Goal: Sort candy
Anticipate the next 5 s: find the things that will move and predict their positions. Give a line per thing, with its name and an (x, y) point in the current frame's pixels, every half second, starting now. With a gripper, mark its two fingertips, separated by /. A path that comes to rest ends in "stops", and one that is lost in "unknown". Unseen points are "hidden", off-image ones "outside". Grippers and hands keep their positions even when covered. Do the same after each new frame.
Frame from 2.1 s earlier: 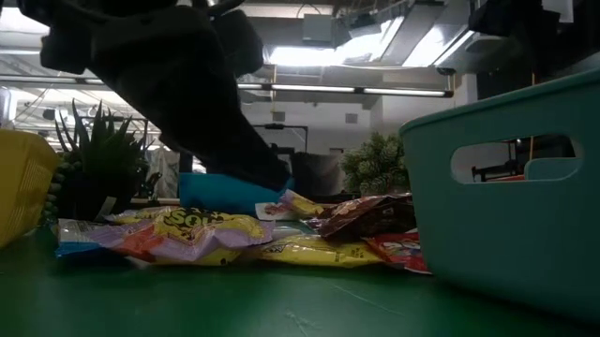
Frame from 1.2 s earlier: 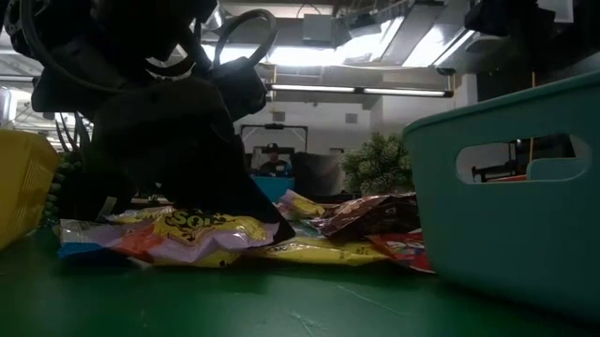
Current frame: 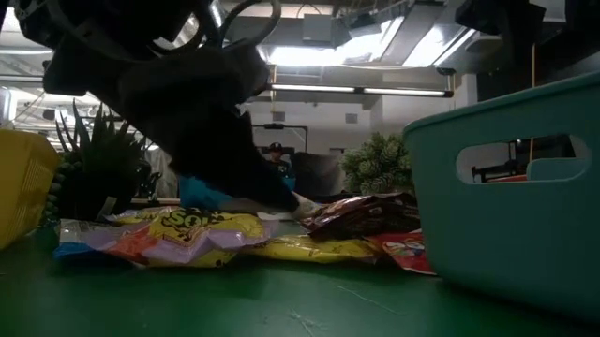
blue and white candy packet: (267, 203) (318, 89) (361, 5) hidden hidden hidden hidden hidden hidden hidden hidden
robot's left gripper: (290, 208)/(293, 206) (341, 114)/(345, 98) outside outside outside outside outside outside outside outside outside
robot's right gripper: (581, 24)/(521, 58) (573, 27)/(516, 59) (505, 9)/(459, 37) outside outside outside outside outside outside outside outside

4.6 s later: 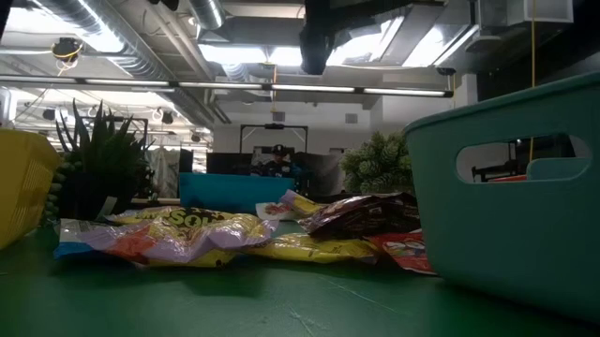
robot's left gripper: outside outside outside (376, 103)/(400, 75) (316, 161)/(341, 150) (309, 184)/(336, 173) (306, 215)/(334, 204) (305, 225)/(334, 213) (286, 235)/(313, 229) (303, 229)/(330, 219) (305, 230)/(334, 218)

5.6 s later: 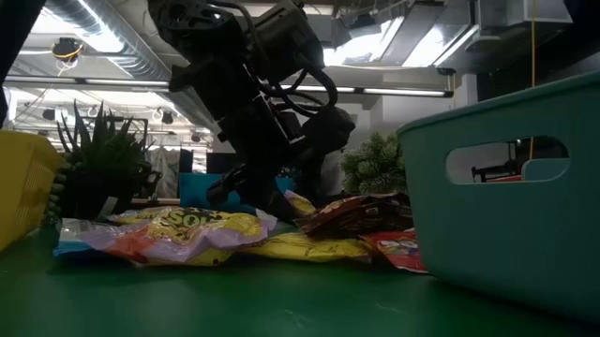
robot's left gripper: (294, 236)/(318, 228) (312, 229)/(334, 219) (317, 227)/(329, 221) (323, 223)/(323, 223) (357, 207)/(357, 207) (368, 202)/(368, 202) (369, 203)/(369, 203) (364, 212)/(366, 210) (351, 223)/(372, 206) (351, 227)/(374, 209) (357, 233)/(368, 224)
robot's right gripper: outside/(593, 8) outside/(580, 16) outside/(579, 16) outside/(584, 28) outside/(574, 40) outside/(569, 45) stops

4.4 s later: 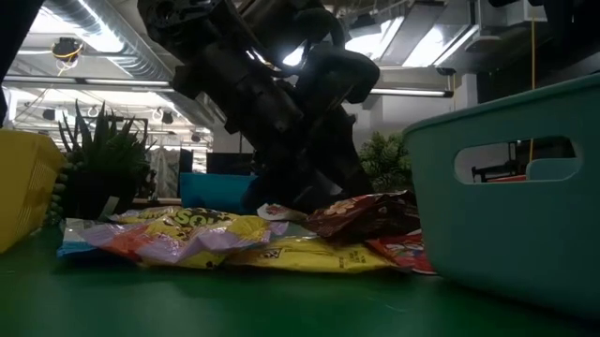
robot's left gripper: (350, 226)/(373, 208) (353, 236)/(368, 224) (364, 228)/(365, 227) (386, 154)/(388, 152) (440, 34)/(442, 29) outside outside outside outside (296, 21)/(294, 1) (249, 51)/(247, 40)
robot's right gripper: outside/(568, 45) outside/(568, 44) outside/(569, 45) outside/(572, 50) outside/(549, 50) outside/(529, 39) outside/(527, 40) outside/(527, 40) (557, 35)/(493, 46) (449, 44)/(409, 61) (400, 107)/(371, 111)

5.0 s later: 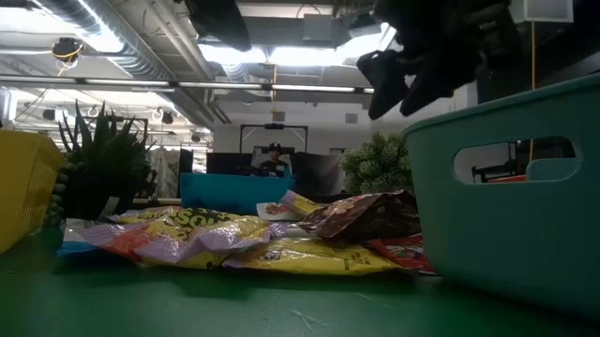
small yellow Sour Patch packet: hidden hidden hidden hidden (398, 201) (393, 190) (385, 174) (371, 154) (319, 105) (288, 75) (269, 55)
robot's left gripper: (248, 49)/(246, 38) (261, 63)/(260, 53) (268, 58)/(267, 47) (268, 58)/(267, 47) (268, 57)/(267, 47) (269, 64)/(273, 49) (264, 75)/(270, 63) (263, 88)/(272, 82) (287, 73)/(293, 61) (292, 66)/(299, 54) (288, 70)/(291, 65)
robot's right gripper: (401, 106)/(372, 110) (388, 156)/(356, 160) (413, 218)/(375, 222) (429, 216)/(397, 223) (411, 215)/(407, 216) (349, 137)/(349, 138) (339, 129)/(339, 129) (372, 134)/(372, 134) (317, 70)/(317, 70) (298, 46)/(298, 46) (277, 23)/(277, 24)

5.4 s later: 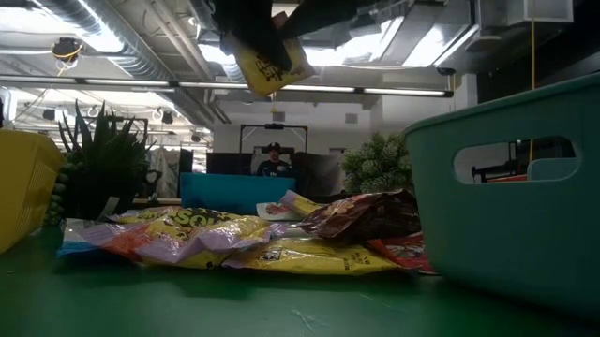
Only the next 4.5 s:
small yellow Sour Patch packet: (272, 56) (185, 66) (42, 95) hidden hidden hidden hidden hidden hidden hidden
robot's left gripper: (288, 68)/(289, 68) (195, 83)/(195, 83) (22, 105)/(21, 103) (83, 119)/(77, 102) (187, 134)/(196, 125) (187, 180)/(199, 174) (180, 214)/(193, 212) (173, 220)/(180, 218) (173, 220)/(175, 219) (181, 212)/(181, 212)
robot's right gripper: (281, 27)/(280, 29) (352, 79)/(336, 84) (367, 84)/(350, 92) stops

